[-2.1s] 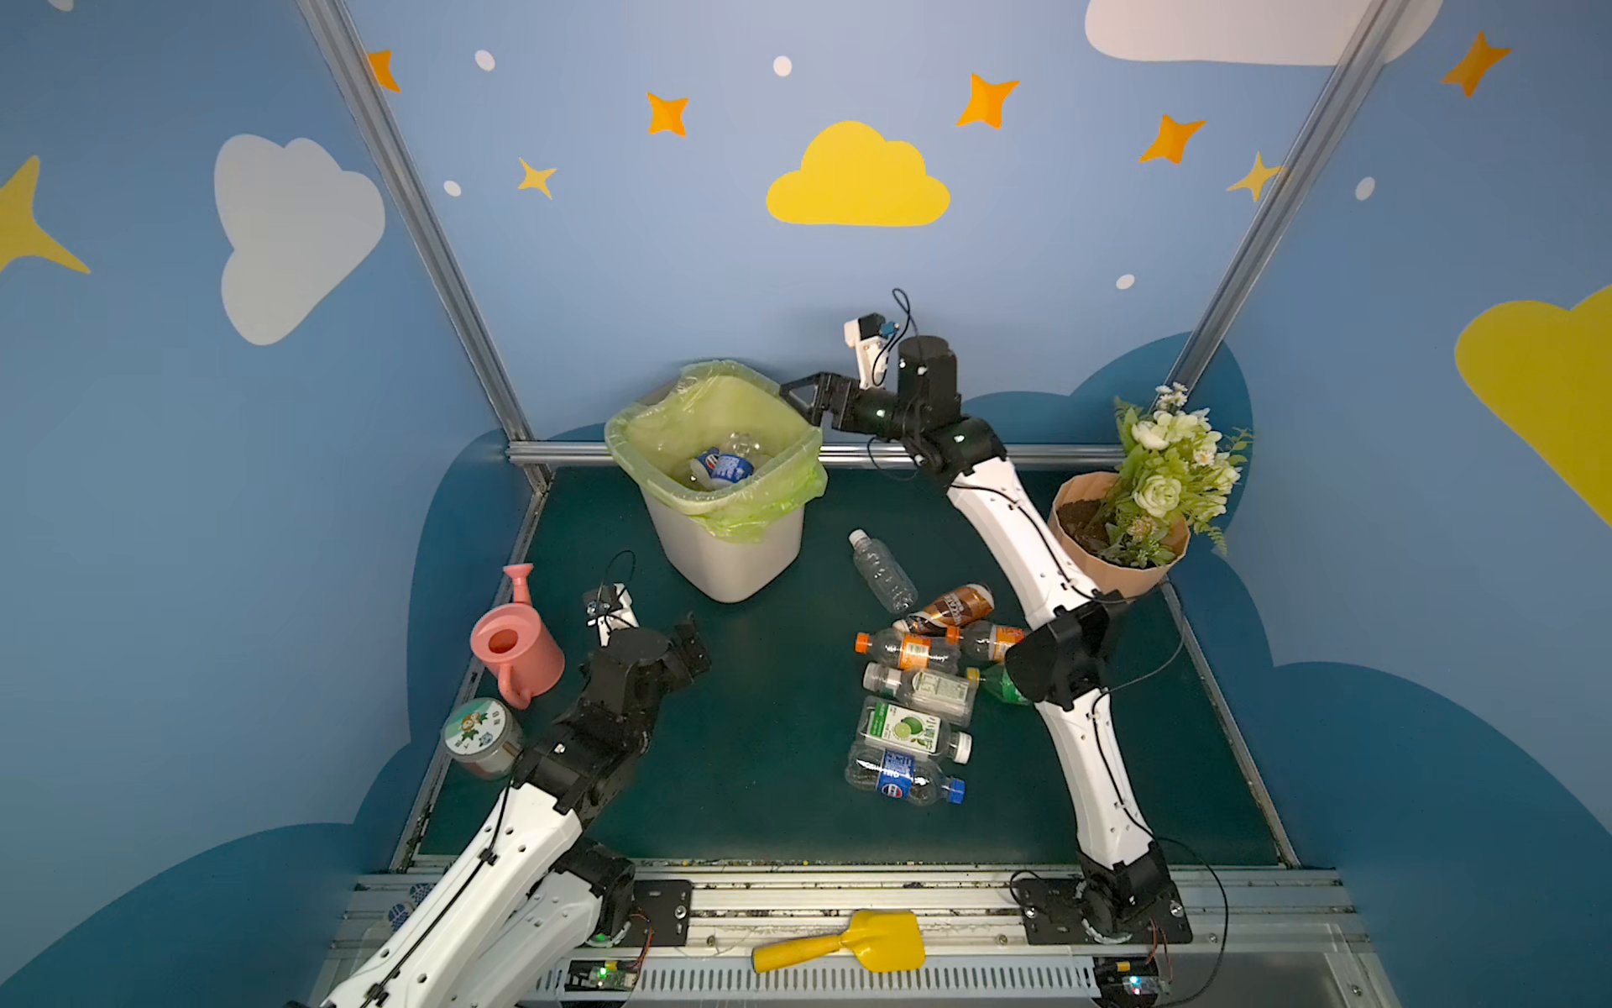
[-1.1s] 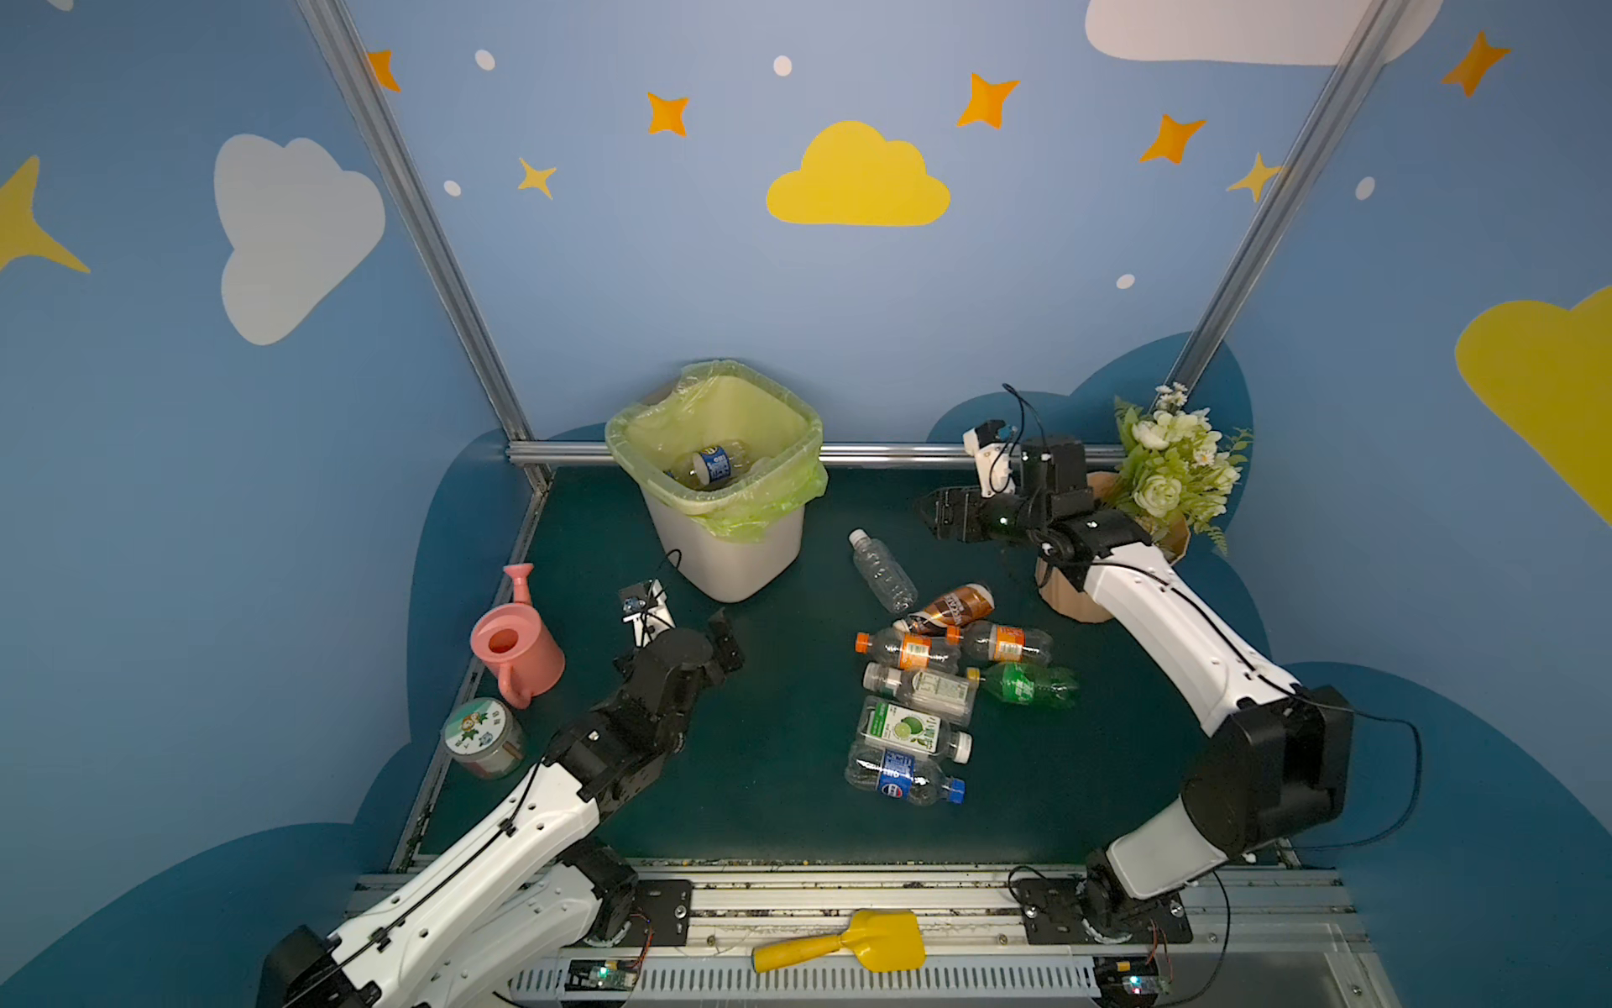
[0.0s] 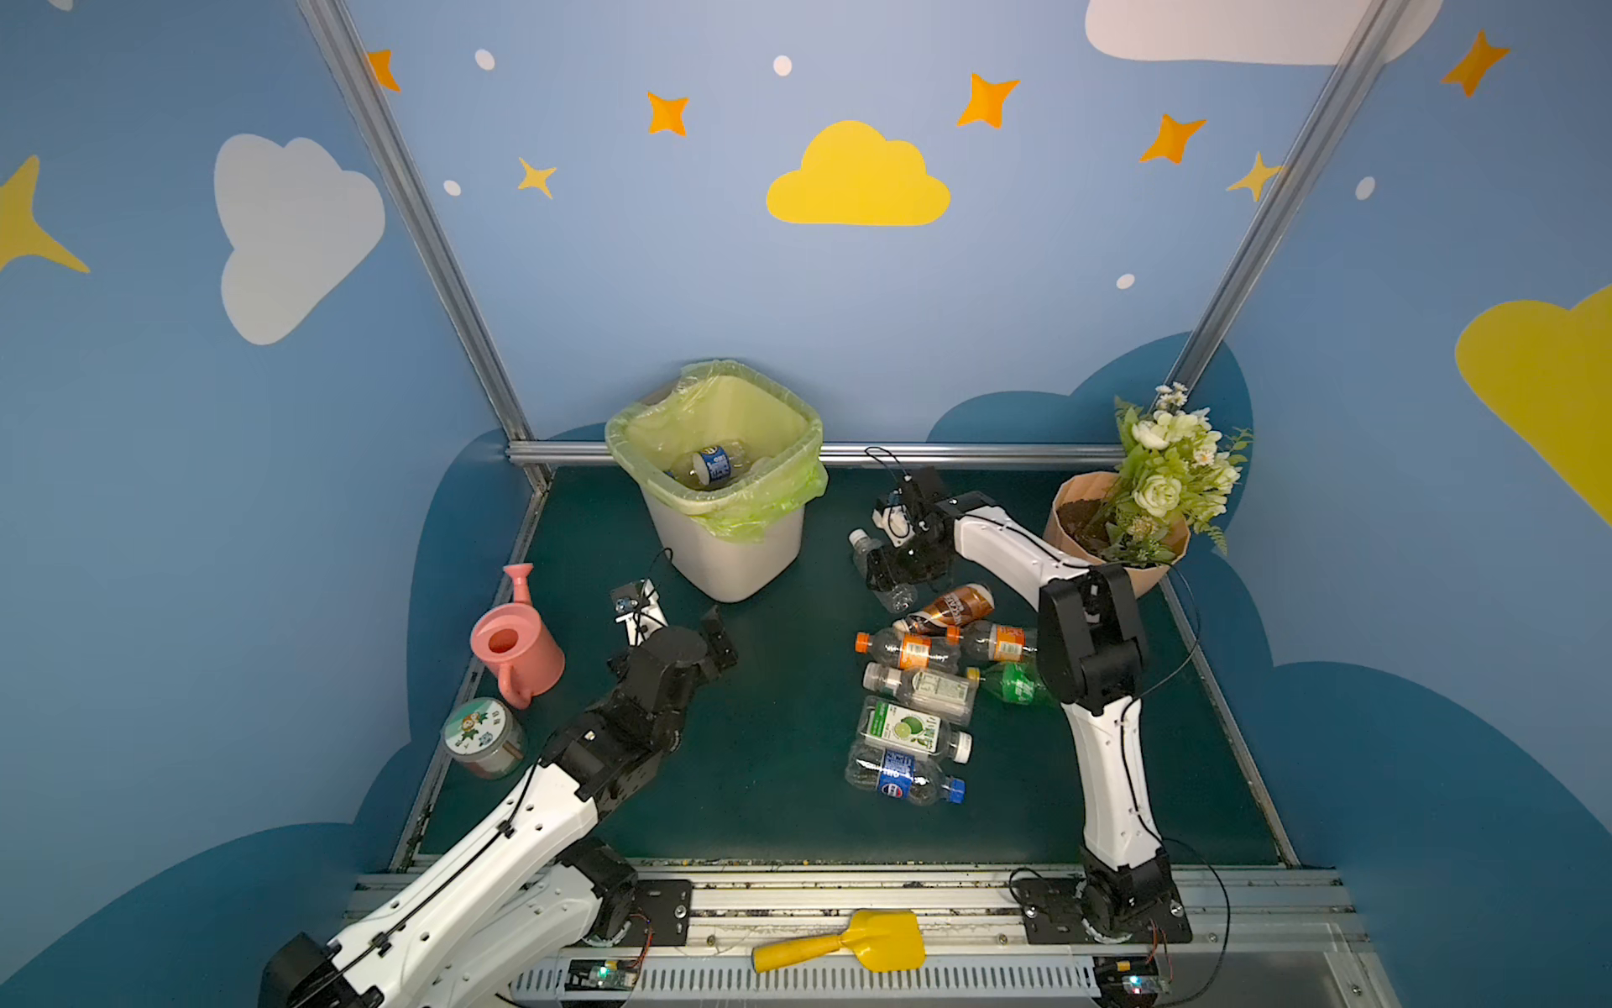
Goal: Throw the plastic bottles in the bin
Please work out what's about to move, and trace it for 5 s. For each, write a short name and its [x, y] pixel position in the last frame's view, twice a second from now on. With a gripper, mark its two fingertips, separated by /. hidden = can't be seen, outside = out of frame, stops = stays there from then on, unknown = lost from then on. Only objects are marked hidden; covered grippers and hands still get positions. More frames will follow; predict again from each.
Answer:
clear unlabelled bottle: [882, 572] [882, 570] [897, 504] [917, 360] [703, 428] [678, 456] stops
left gripper: [665, 597]/[715, 610] [657, 605]/[707, 616] [650, 607]/[703, 617] [640, 612]/[693, 622] [640, 612]/[693, 622] [650, 604]/[703, 614] [725, 621]/[771, 641] [845, 675]/[856, 717] [912, 735]/[898, 787] [898, 760]/[885, 810] [895, 769]/[884, 822]
right gripper: [861, 559]/[876, 587] [867, 561]/[881, 589] [887, 517]/[899, 544] [887, 396]/[922, 446] [748, 411]/[783, 446] [849, 383]/[890, 440] [947, 477]/[978, 520] [1009, 547]/[1033, 590] [1047, 590]/[1067, 633] stops

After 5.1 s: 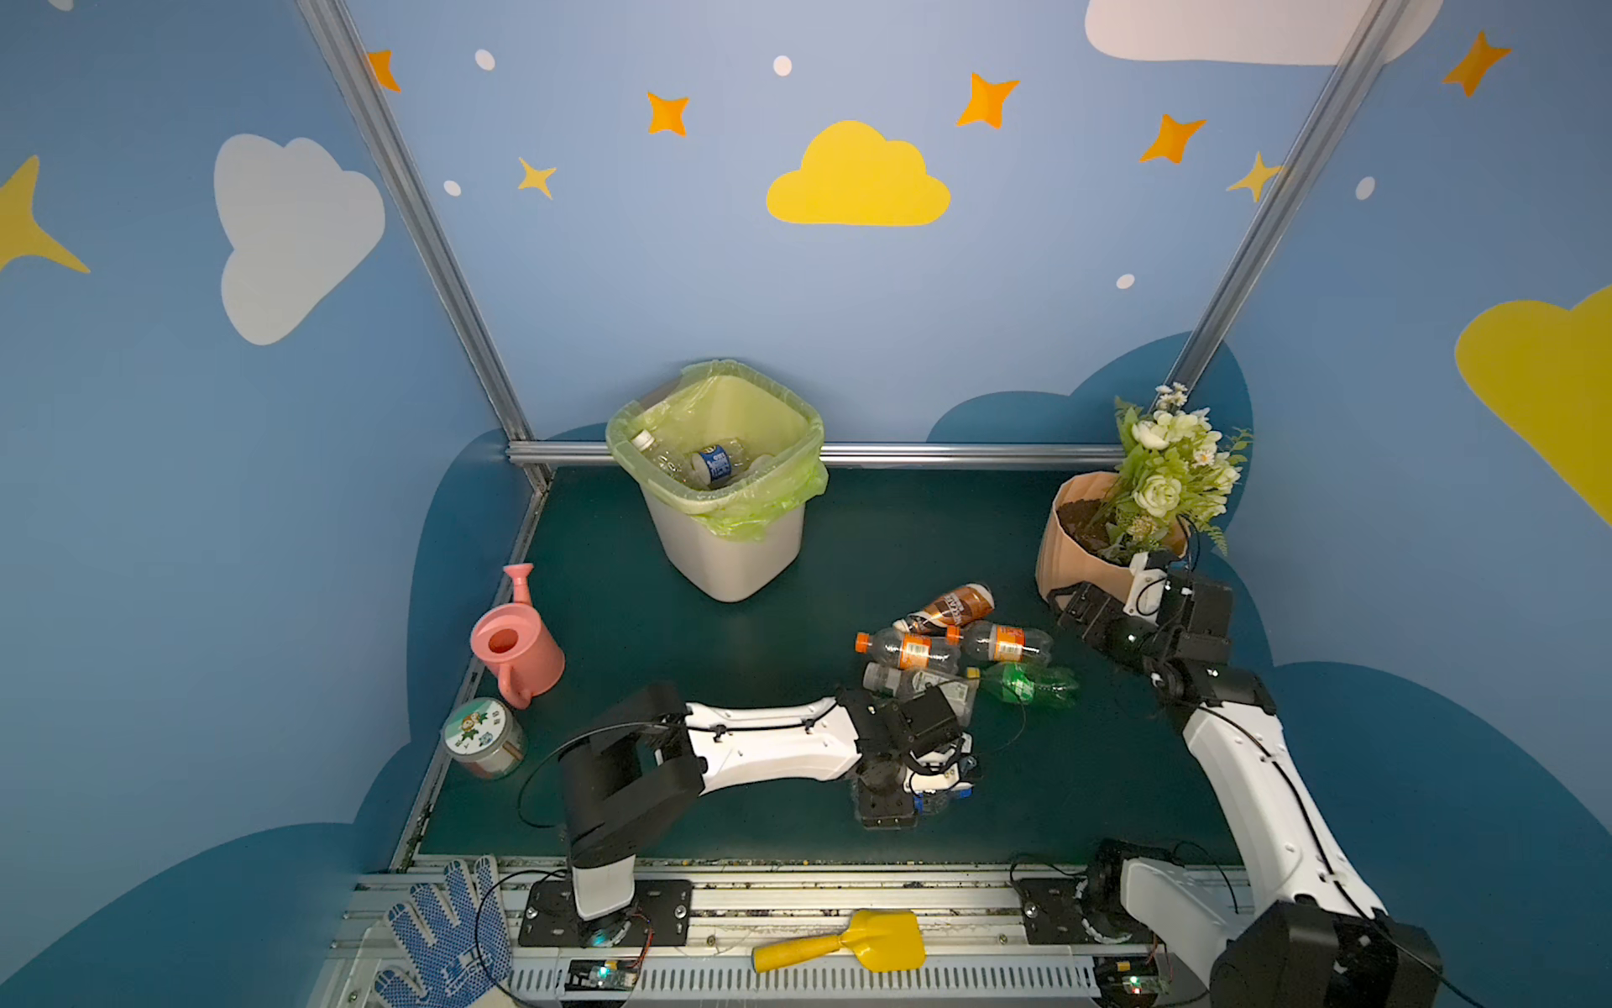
blue-cap water bottle: [909, 789] [912, 794] [912, 794] [919, 779] [865, 604] [735, 373] hidden [730, 466] stops
left gripper: [894, 771]/[884, 824] [897, 774]/[892, 822] [899, 776]/[897, 819] [902, 761]/[904, 809] [835, 601]/[866, 641] [713, 378]/[766, 383] [709, 384]/[782, 391] [702, 460]/[783, 470] [782, 595]/[831, 628] [880, 684]/[895, 740] [901, 707]/[902, 765]
right gripper: [1048, 592]/[1068, 633] [1048, 595]/[1068, 635] [1050, 595]/[1068, 635] [1050, 595]/[1068, 635] [1046, 593]/[1064, 633] [1040, 590]/[1060, 633] [1044, 594]/[1063, 635] [1041, 596]/[1048, 638] [1037, 597]/[1031, 642] stops

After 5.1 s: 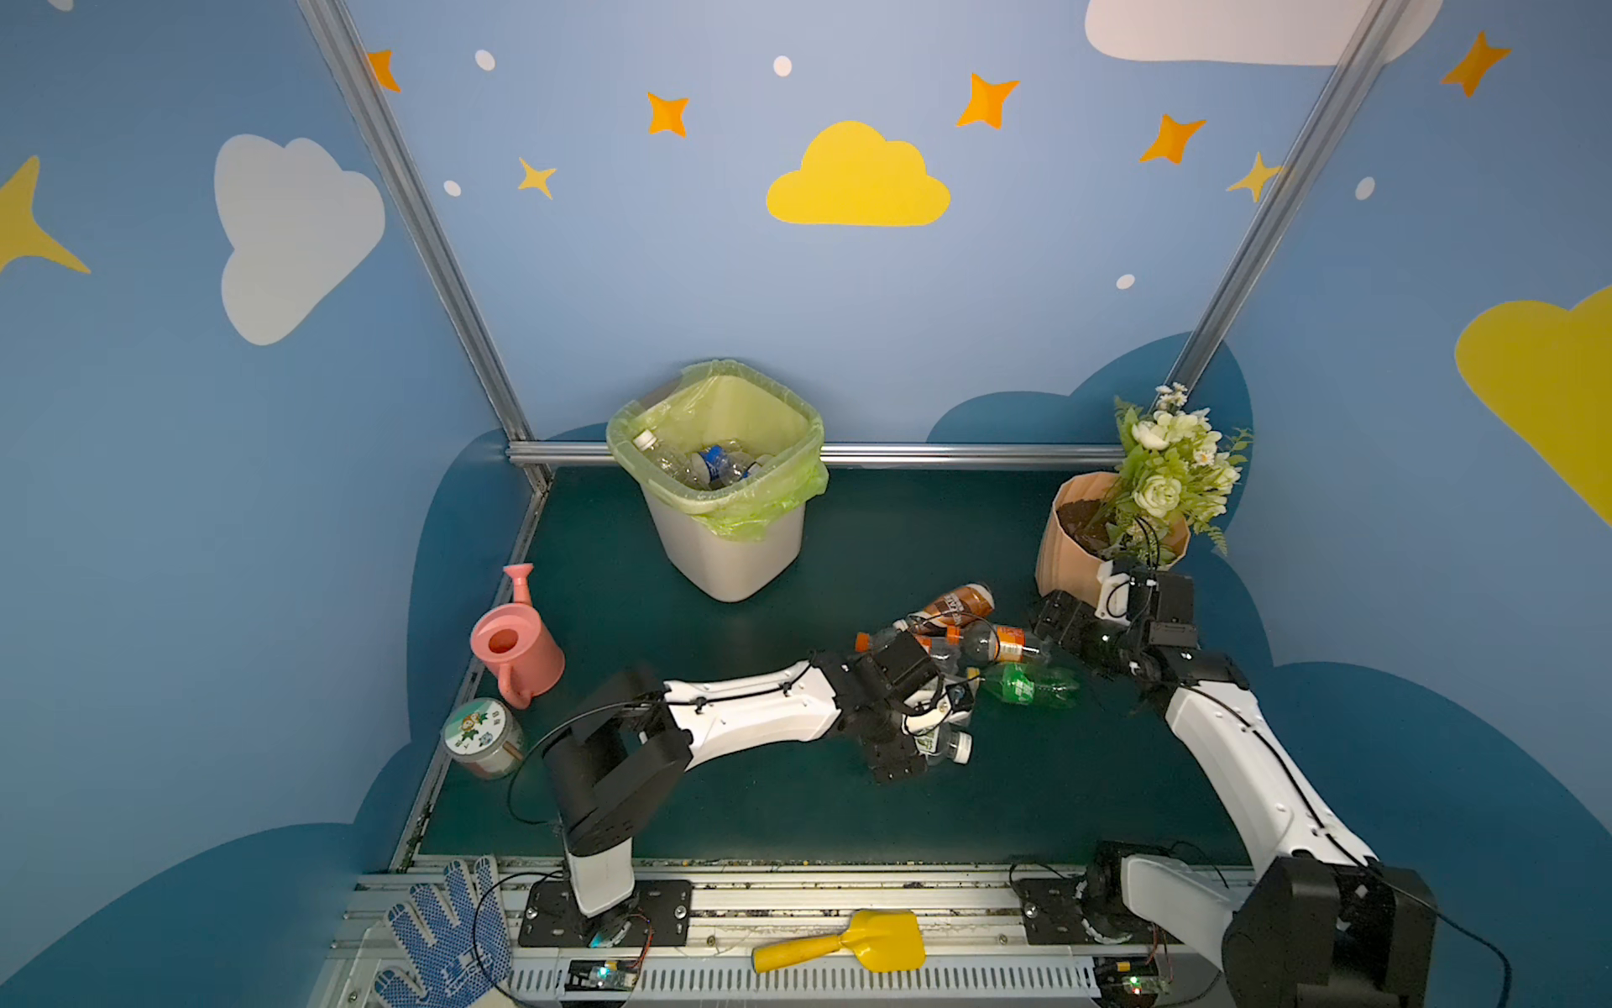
clear bottle with green label: [912, 731] [912, 736] [912, 736] [912, 739] [912, 744] [912, 748] [912, 747] [916, 742] [904, 676] [803, 503] [729, 429]
left gripper: [907, 713]/[904, 771] [904, 716]/[899, 771] [904, 718]/[899, 775] [902, 719]/[896, 774] [899, 721]/[892, 772] [899, 727]/[896, 776] [902, 727]/[903, 775] [898, 723]/[903, 771] [878, 665]/[899, 711] [771, 500]/[827, 526] [698, 397]/[768, 405]

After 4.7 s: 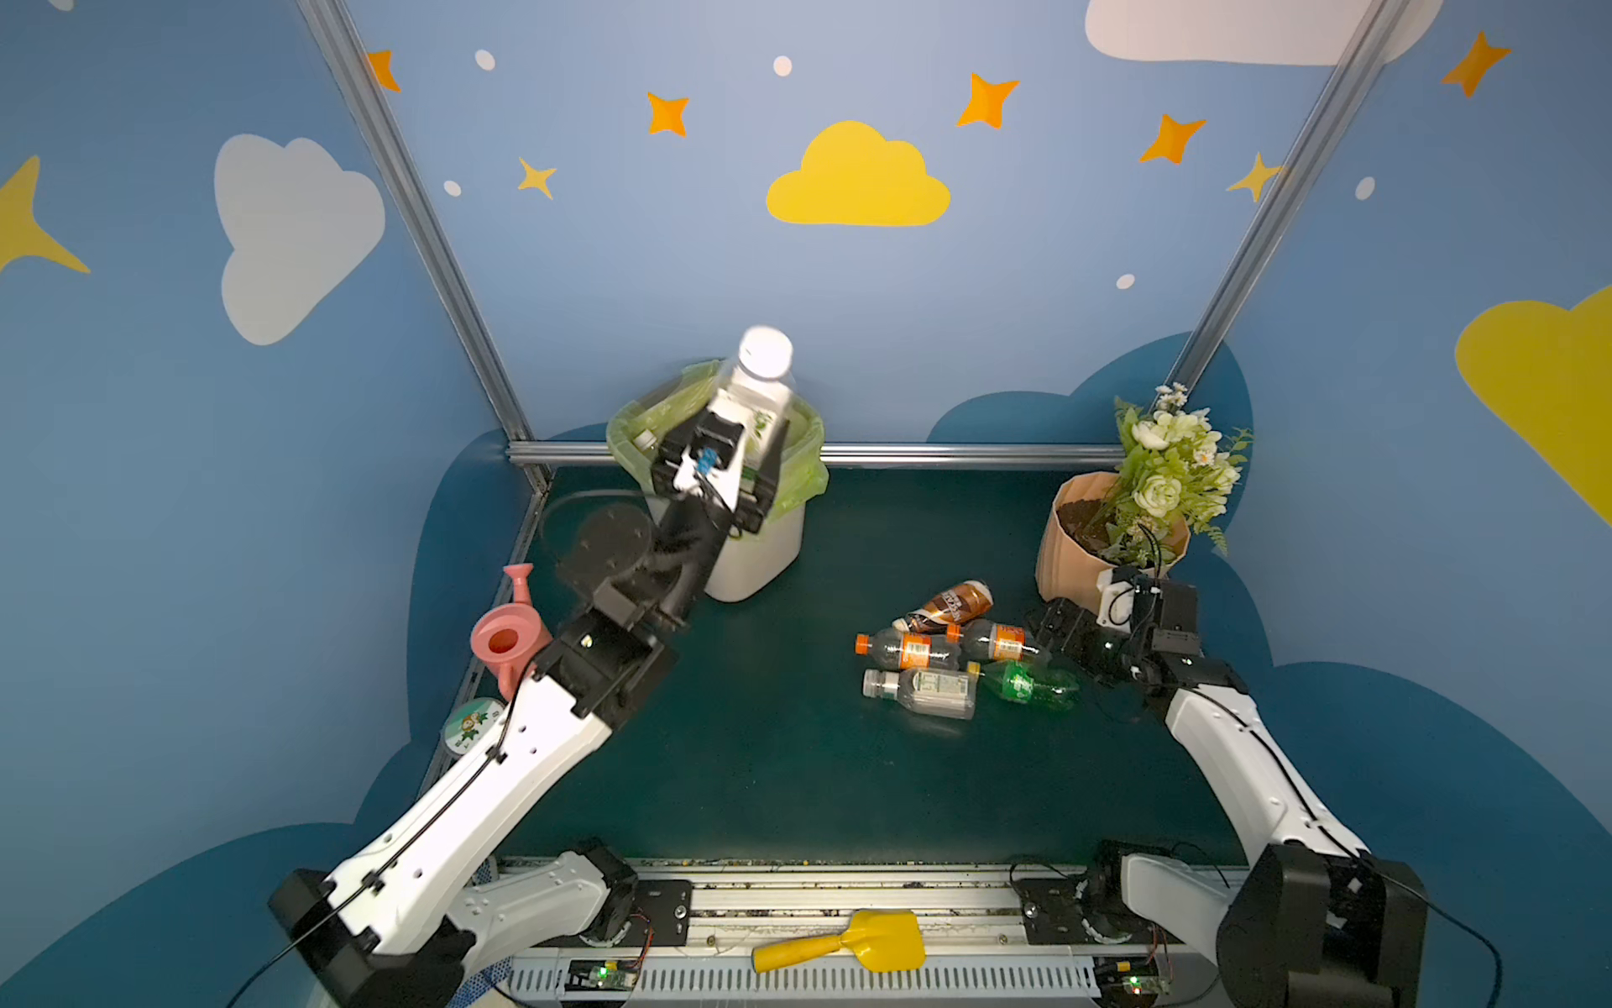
clear bottle with green label: [743, 416] [720, 438] [720, 454] stops
left gripper: [708, 416]/[781, 428] [691, 384]/[760, 389] [667, 403]/[757, 411] [694, 512]/[771, 529] [853, 637]/[889, 686] [916, 673]/[925, 727] [935, 685]/[932, 738] [937, 685]/[935, 735] [937, 684]/[937, 729] [929, 693]/[929, 744] [931, 696]/[931, 744]
right gripper: [1043, 602]/[1033, 645] [1047, 600]/[1037, 645] [1043, 603]/[1033, 648] [1007, 607]/[997, 650] [1024, 603]/[1016, 646] [1042, 610]/[1034, 653] stops

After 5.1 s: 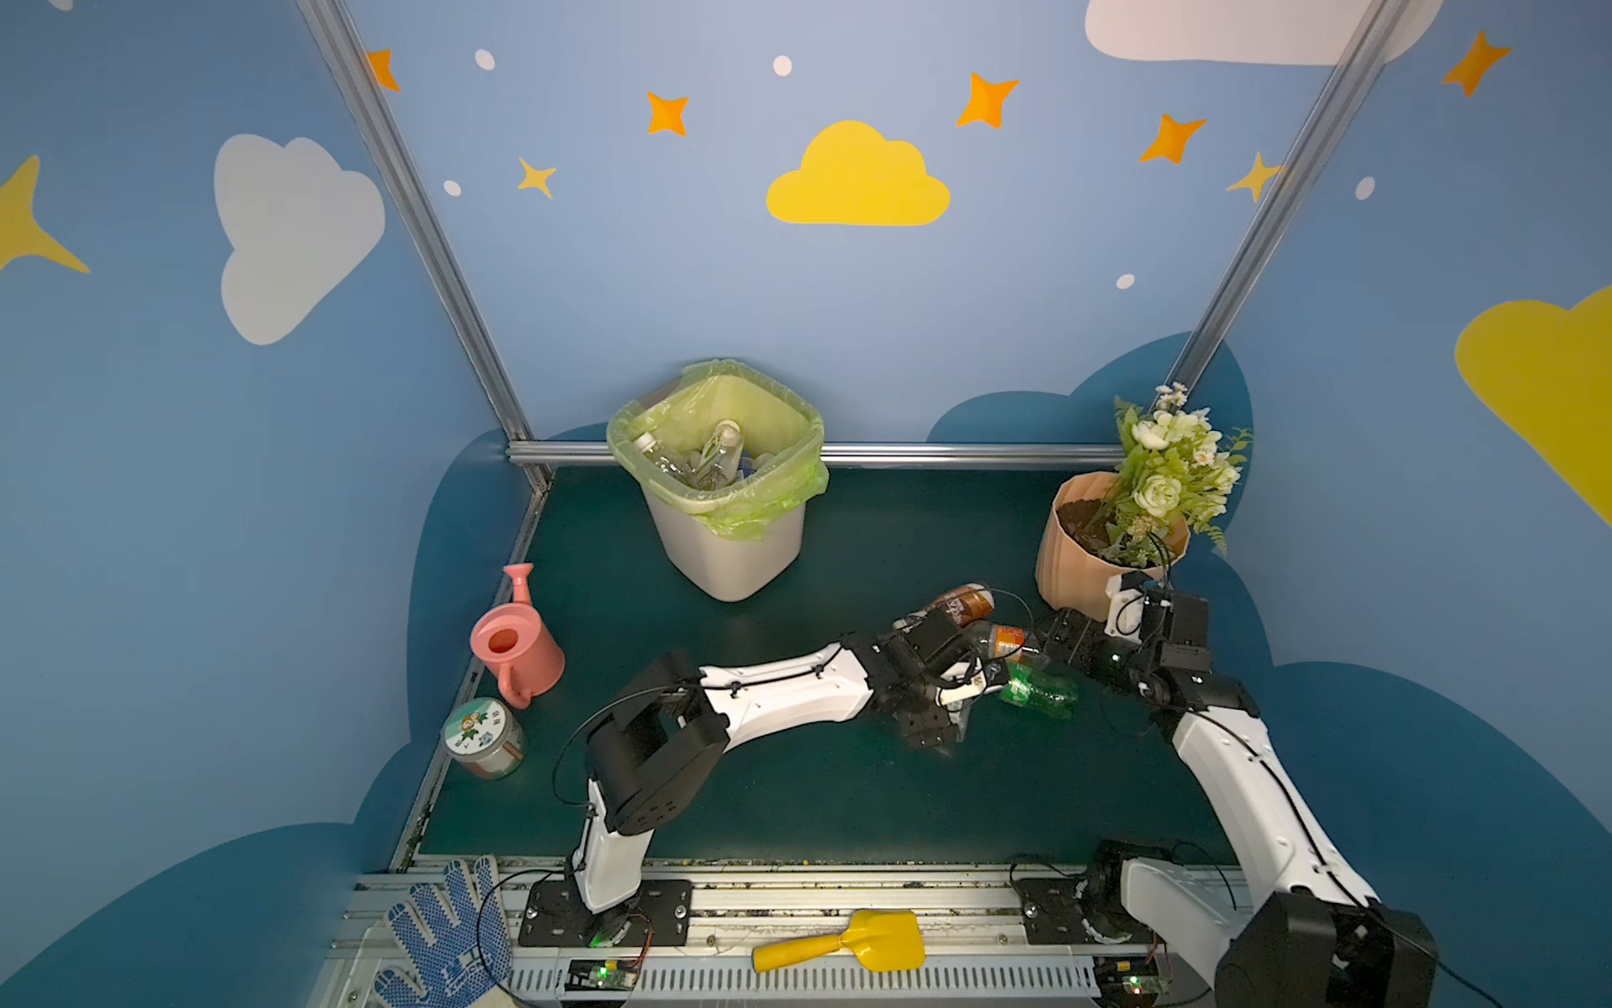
clear bottle with white label: [919, 711] [919, 711] [917, 718] [919, 727] [932, 714] [871, 527] [739, 370] [727, 404] stops
left gripper: [932, 696]/[932, 743] [934, 696]/[934, 743] [927, 703]/[924, 748] [925, 710]/[924, 750] [926, 697]/[933, 739] [844, 525]/[886, 570] [718, 357]/[781, 361] [710, 327]/[796, 333] [729, 418]/[812, 433] [817, 547]/[866, 581] [903, 645]/[917, 696]

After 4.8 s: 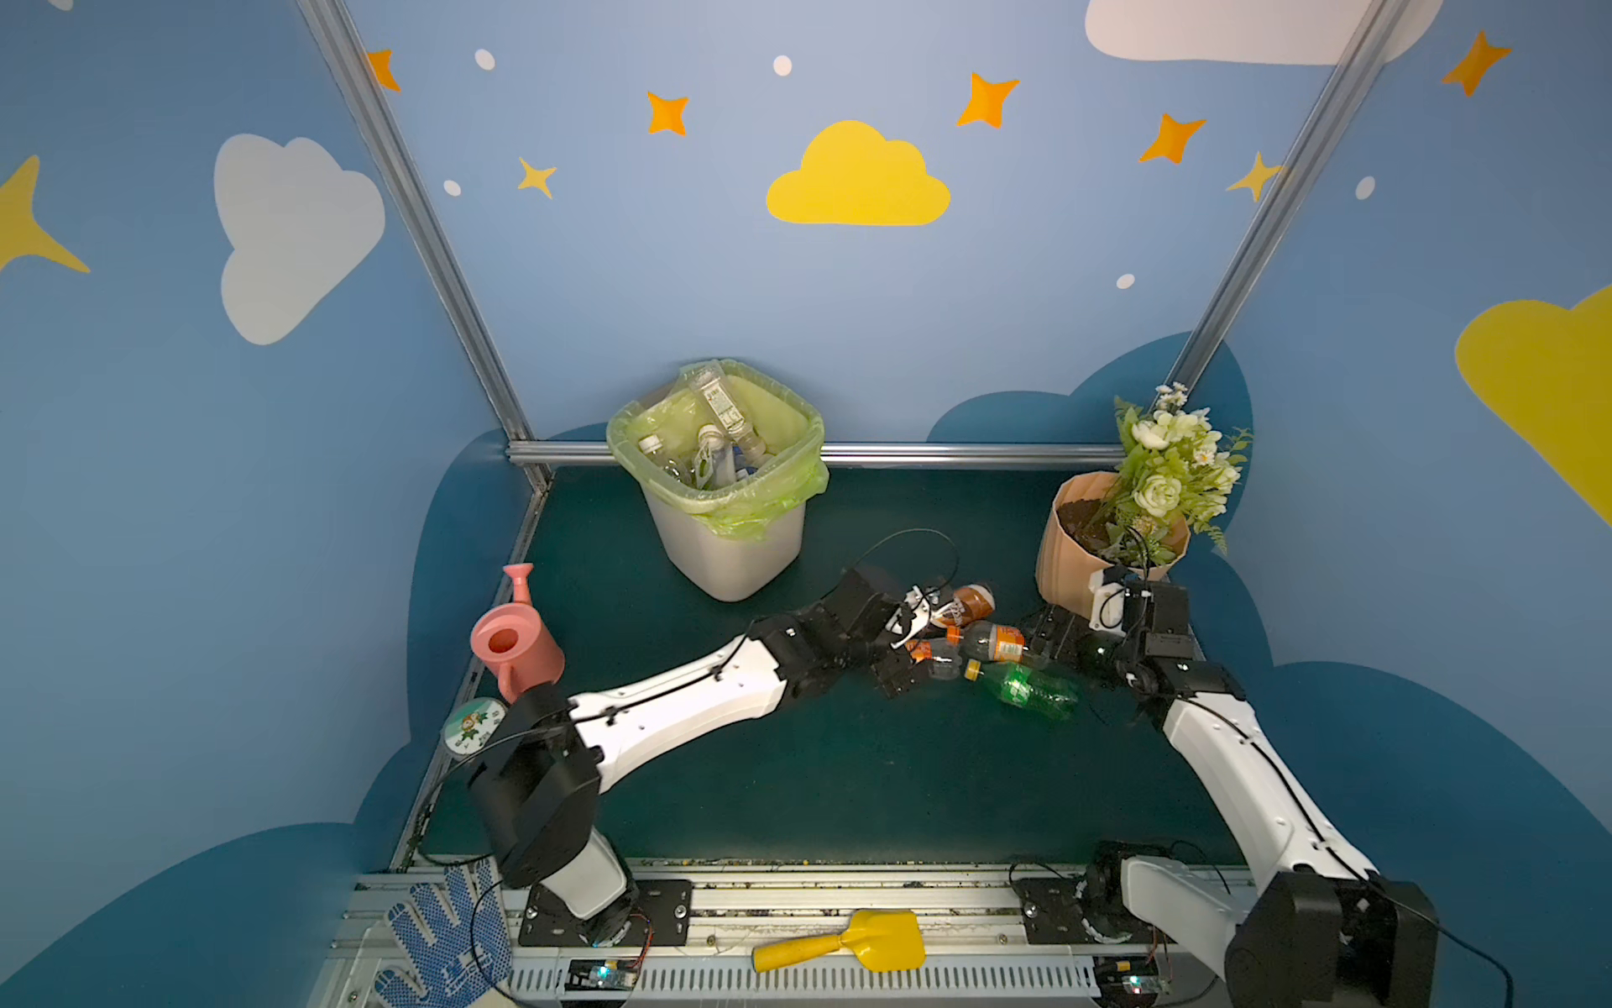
orange-cap bottle: [909, 658] [909, 658] [909, 663] [907, 683] [904, 690] [902, 590] [730, 360] [738, 449] stops
left gripper: [894, 635]/[914, 685] [917, 660]/[922, 711] [922, 658]/[924, 706] [914, 665]/[919, 708] [899, 673]/[907, 711] [882, 577]/[909, 612] [705, 335]/[766, 330] [730, 375]/[791, 378] [739, 422]/[816, 437] [796, 534]/[851, 562] [769, 559]/[825, 576]
right gripper: [1035, 610]/[1025, 655] [1048, 610]/[1038, 653] [1050, 610]/[1040, 653] [1050, 610]/[1040, 653] [1053, 612]/[1043, 655] [1050, 622]/[1040, 665] [1050, 620]/[1040, 663] [1058, 617]/[1048, 660] [1047, 611]/[1037, 654] [1035, 610]/[1025, 655] [1012, 638]/[1017, 682]

